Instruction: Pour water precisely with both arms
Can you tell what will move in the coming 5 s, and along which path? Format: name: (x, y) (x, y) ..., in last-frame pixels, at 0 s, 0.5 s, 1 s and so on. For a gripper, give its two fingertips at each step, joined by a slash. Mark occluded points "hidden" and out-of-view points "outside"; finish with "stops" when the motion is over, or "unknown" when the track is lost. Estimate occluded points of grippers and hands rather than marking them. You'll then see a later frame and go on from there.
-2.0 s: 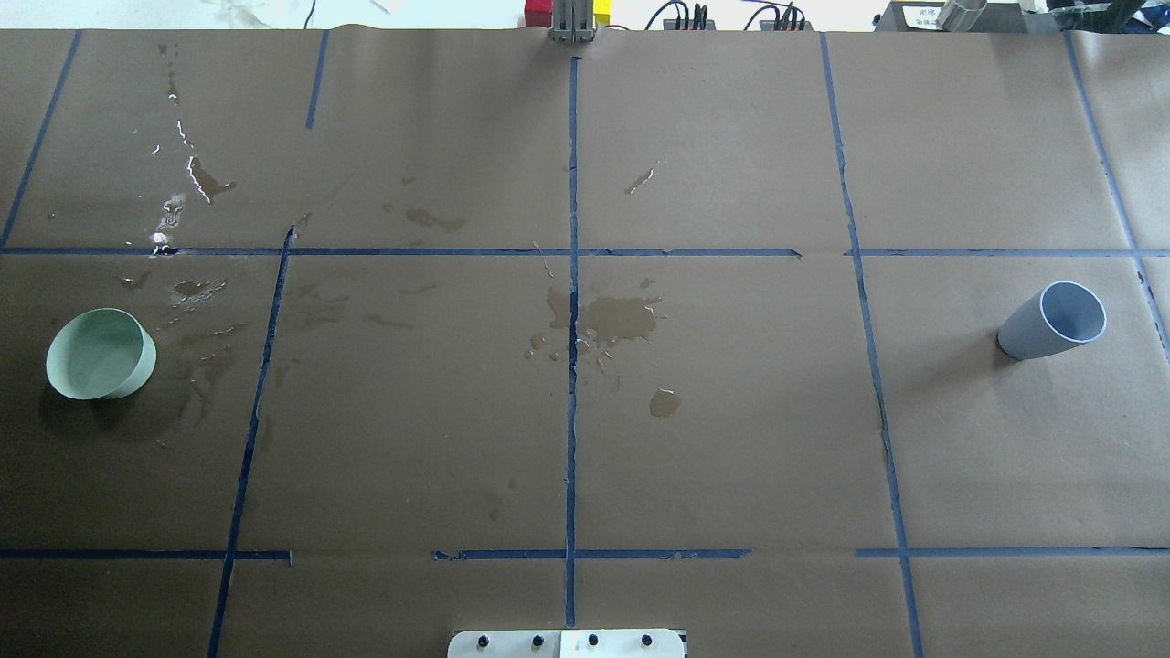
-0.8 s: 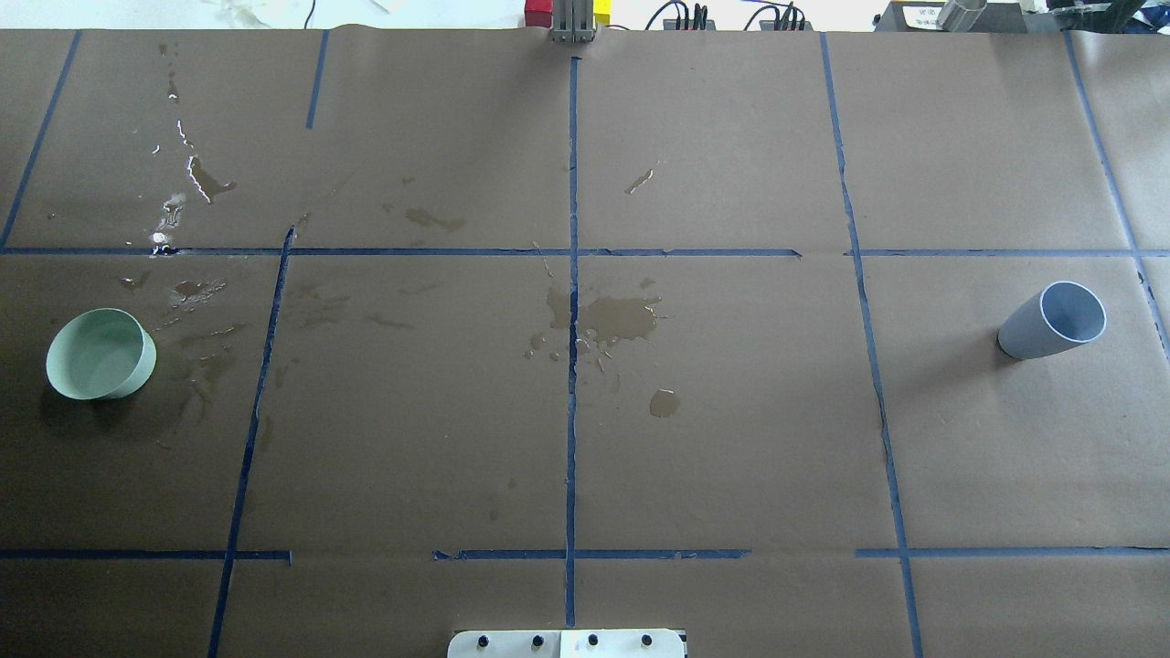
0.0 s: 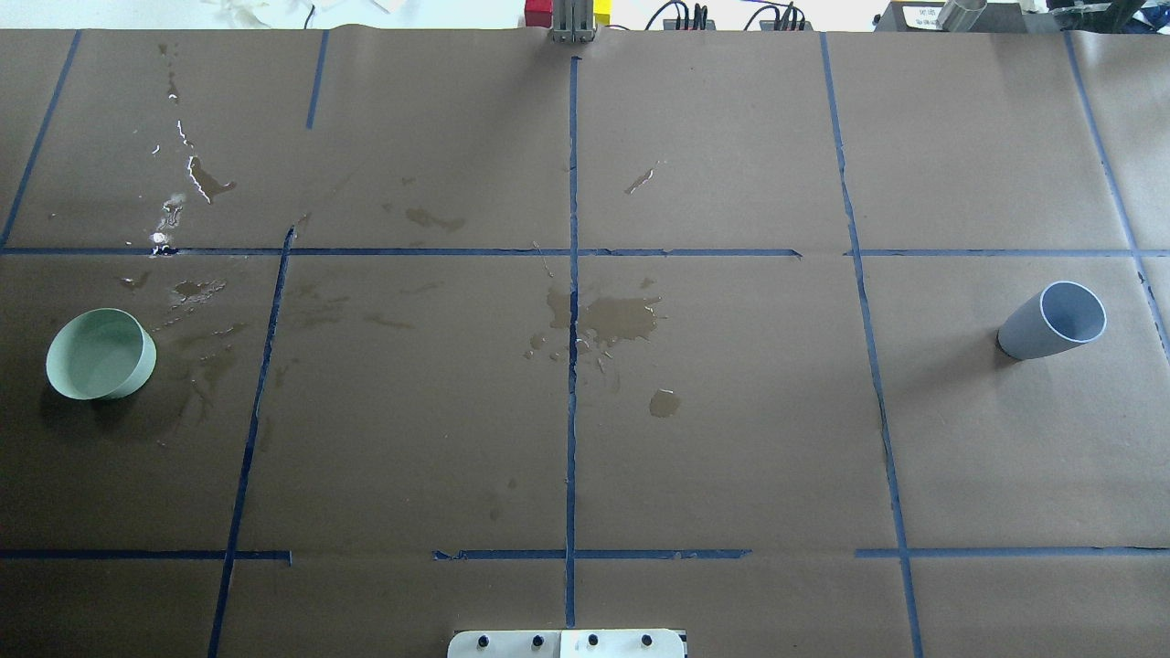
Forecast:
pale green bowl: (101, 355) (101, 355) (101, 355) (101, 355) (104, 355) (109, 357) (115, 358) (174, 327) (300, 327) (400, 327) (499, 340)
robot's left gripper: outside outside outside/(20, 320) outside/(55, 327) (11, 350)/(72, 345) (41, 367)/(78, 364) (73, 363)/(75, 363) (132, 338)/(134, 338) (258, 336)/(259, 336) (364, 340)/(366, 339) (457, 353)/(459, 353)

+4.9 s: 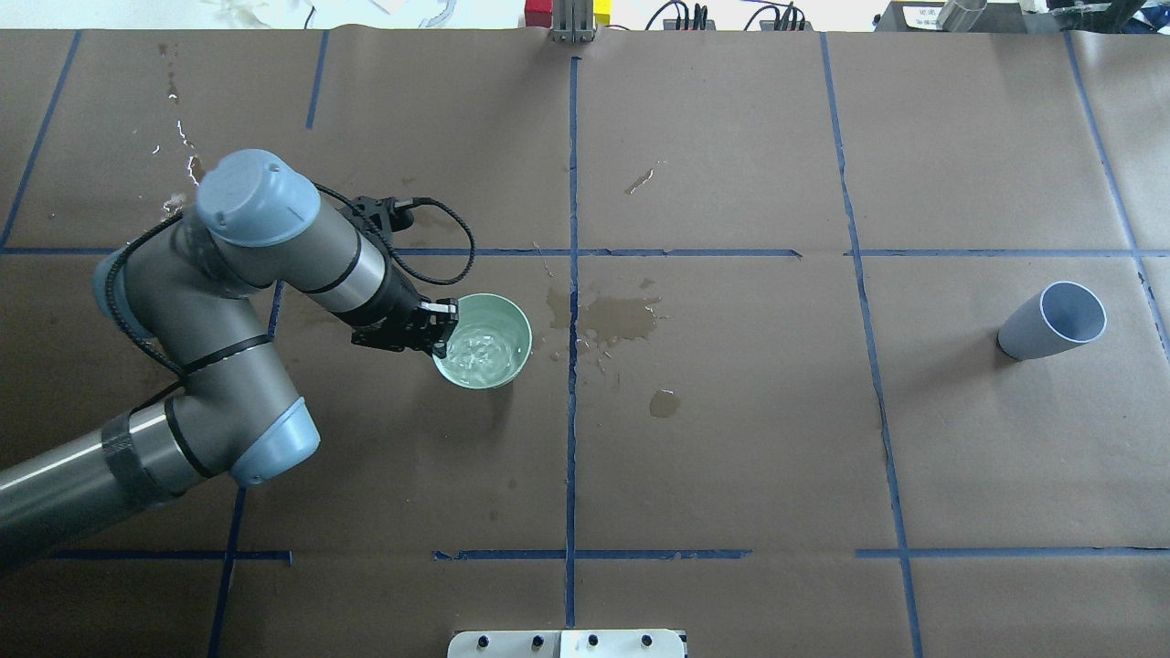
pale green bowl: (483, 342) (546, 336) (567, 338) (575, 340) stops
robot's left gripper: (436, 351)/(438, 351) (501, 350)/(503, 349) (525, 350)/(527, 350) (529, 355)/(538, 353) (518, 352)/(549, 346) (478, 347)/(522, 338) (447, 348)/(496, 338) (383, 357)/(450, 342) (368, 355)/(436, 339) (359, 346)/(427, 330) (353, 341)/(421, 325)
robot's right gripper: outside outside outside outside outside outside (1147, 367)/outside (1092, 378)/(1151, 365) (1059, 386)/(1124, 374) (1041, 381)/(1110, 372) (1042, 368)/(1115, 360)

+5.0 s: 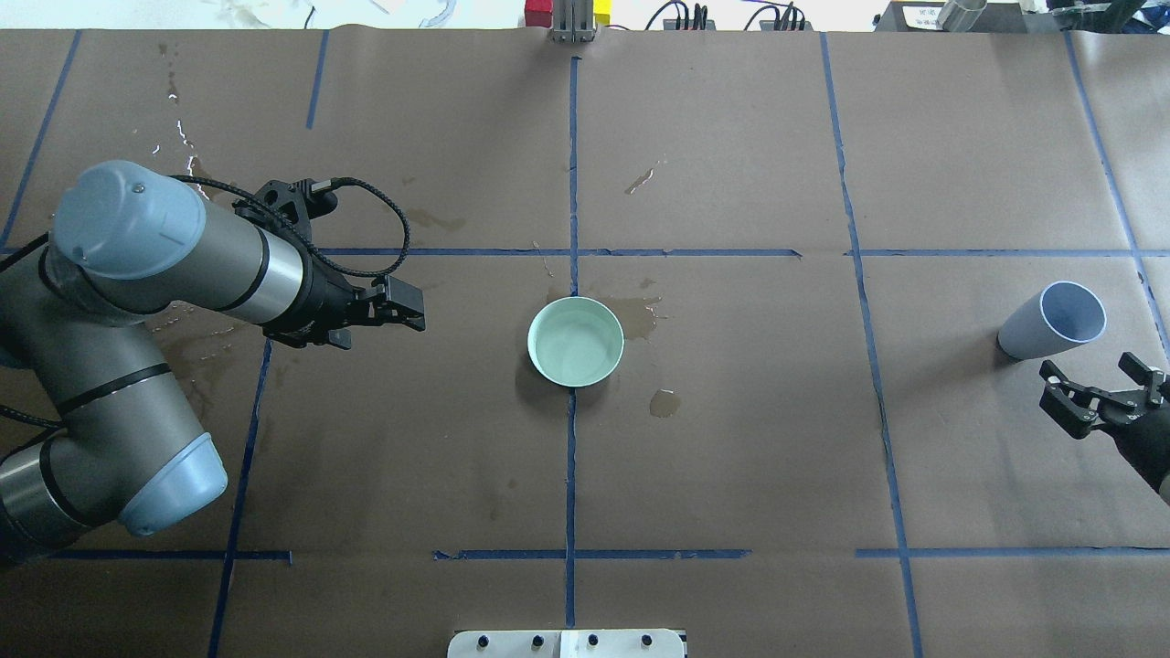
robot's right gripper: (1043, 367)/(1116, 360) (1032, 357)/(1104, 353) (1027, 358)/(1097, 352) (1016, 361)/(1087, 352) (1006, 359)/(1076, 351) (1005, 347)/(1074, 340) (1006, 334)/(1075, 329) (1007, 332)/(1075, 328) (1008, 329)/(1077, 324) (998, 325)/(1065, 321) (999, 319)/(1058, 315)

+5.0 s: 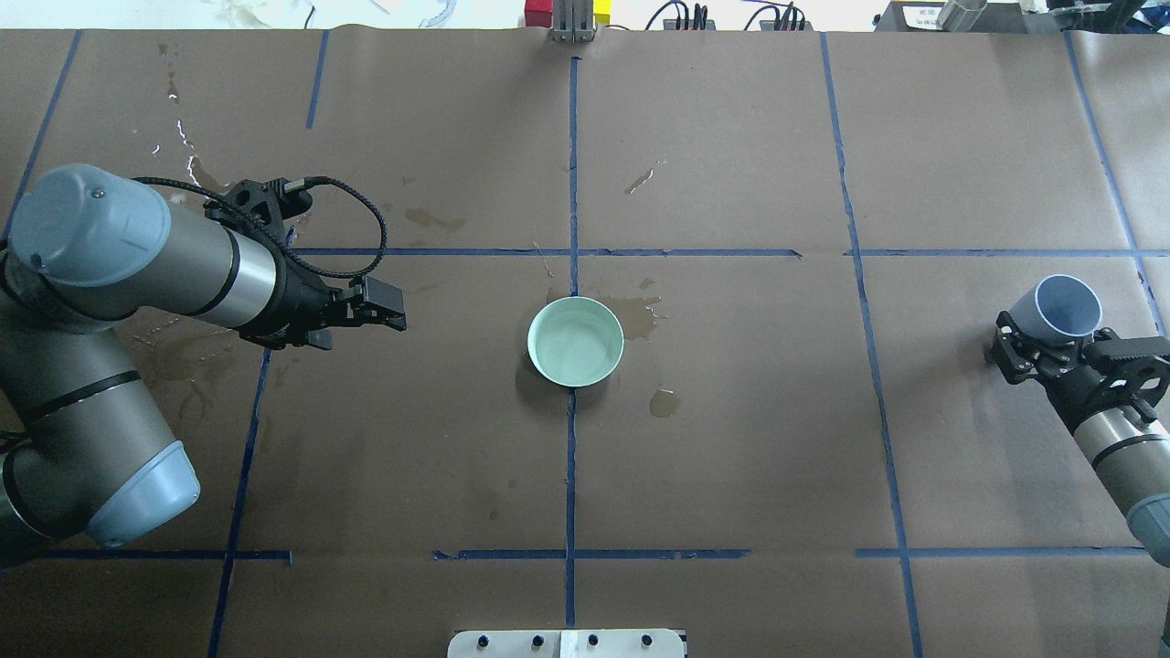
tall blue cup: (1051, 313) (1048, 294) (1010, 271) (931, 251) (795, 282) (715, 299) (670, 306) (645, 312) stops
robot's left gripper: (333, 341)/(402, 324) (334, 343)/(402, 326) (334, 344)/(402, 327) (330, 341)/(398, 324) (319, 341)/(387, 324) (304, 339)/(373, 322) (294, 342)/(363, 324) stops
robot's right gripper: (1000, 317)/(1058, 313) (993, 298)/(1051, 291) (954, 278)/(1015, 267) (874, 261)/(938, 247) (749, 286)/(811, 267) (669, 313)/(728, 290) (656, 322)/(705, 292) (647, 328)/(684, 293) (636, 322)/(666, 285) (639, 315)/(660, 278) (650, 313)/(658, 273)

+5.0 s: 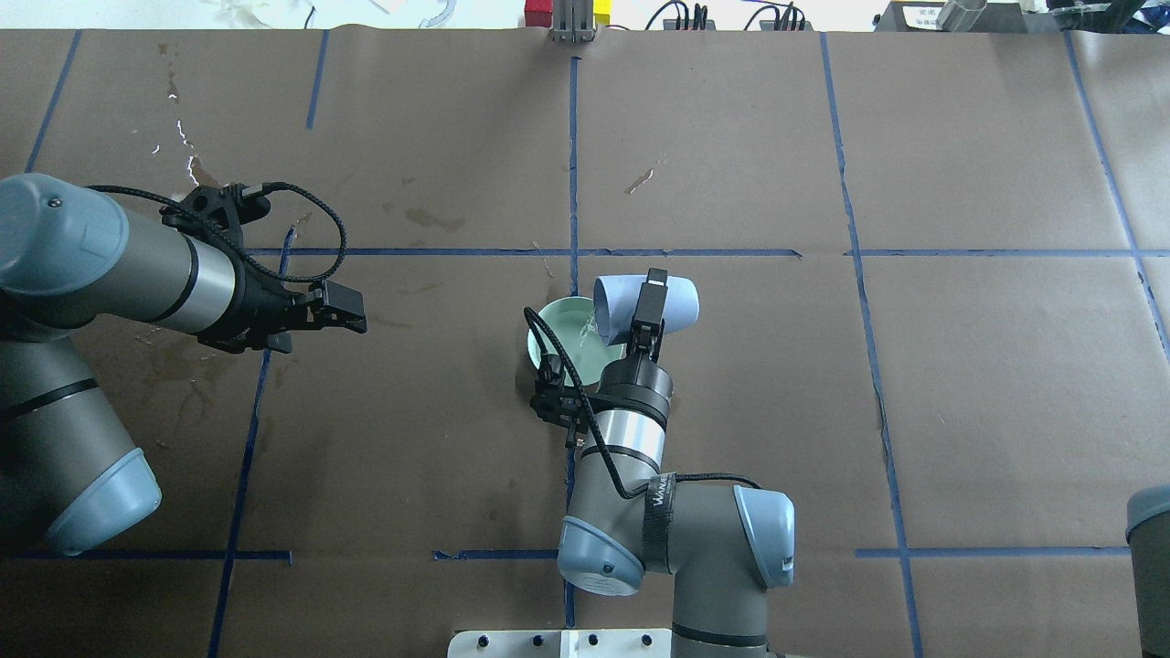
tall blue cup: (645, 307) (647, 305) (647, 303) (645, 299) (647, 292) (658, 289) (727, 294) (824, 297) (937, 298) (1050, 300) (1056, 302)
robot's right gripper: (651, 313)/(658, 273) (657, 311)/(656, 271) (659, 309)/(653, 268) (661, 307)/(650, 266) (656, 298)/(659, 255) (662, 303)/(693, 263) (706, 312)/(760, 284) (794, 312)/(857, 300) (910, 299)/(971, 297) (998, 302)/(1055, 304) (1004, 306)/(1061, 308)

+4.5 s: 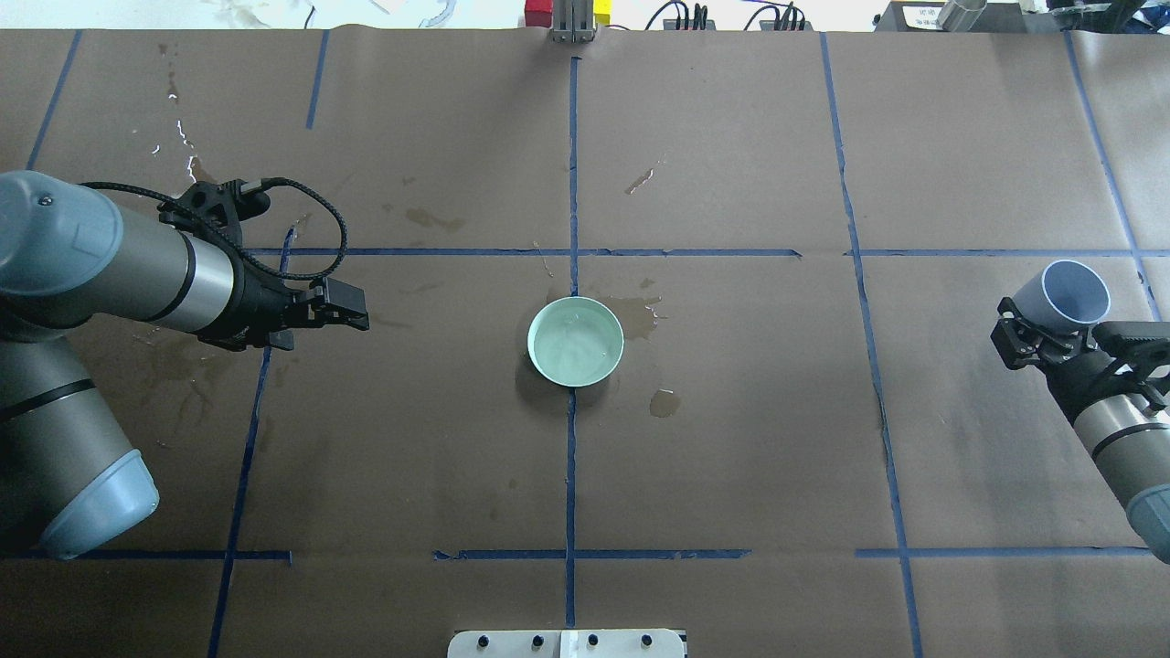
robot's left gripper: (295, 341)/(365, 323) (294, 341)/(363, 323) (291, 342)/(361, 324) (291, 342)/(361, 324) (291, 342)/(361, 324) (290, 343)/(359, 325) (311, 350)/(383, 331) (399, 345)/(471, 328) (461, 357)/(530, 345) (494, 377)/(556, 366) (511, 374)/(560, 365)
robot's right gripper: (1000, 303)/(1057, 304) (1004, 307)/(1060, 308) (999, 307)/(1055, 308) (994, 309)/(1060, 311) (1002, 307)/(1071, 308) (1032, 295)/(1106, 295) (1072, 271)/(1150, 268) (1133, 248)/outside outside outside outside

